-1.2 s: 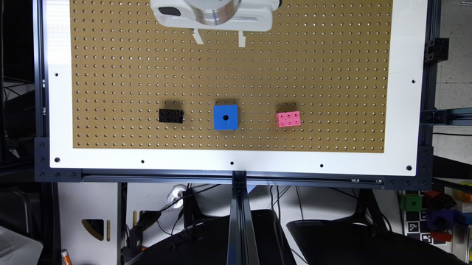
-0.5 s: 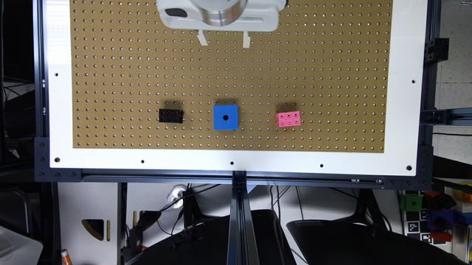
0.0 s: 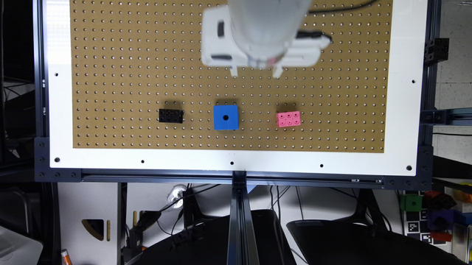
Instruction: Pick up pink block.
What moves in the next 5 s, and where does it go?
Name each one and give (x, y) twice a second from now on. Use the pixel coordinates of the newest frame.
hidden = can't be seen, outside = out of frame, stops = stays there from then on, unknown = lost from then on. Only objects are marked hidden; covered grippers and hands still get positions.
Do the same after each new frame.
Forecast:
gripper: (255, 72) (273, 96) (287, 99) (297, 107) (303, 113) (296, 113) (294, 118) (292, 119) (291, 122) stops

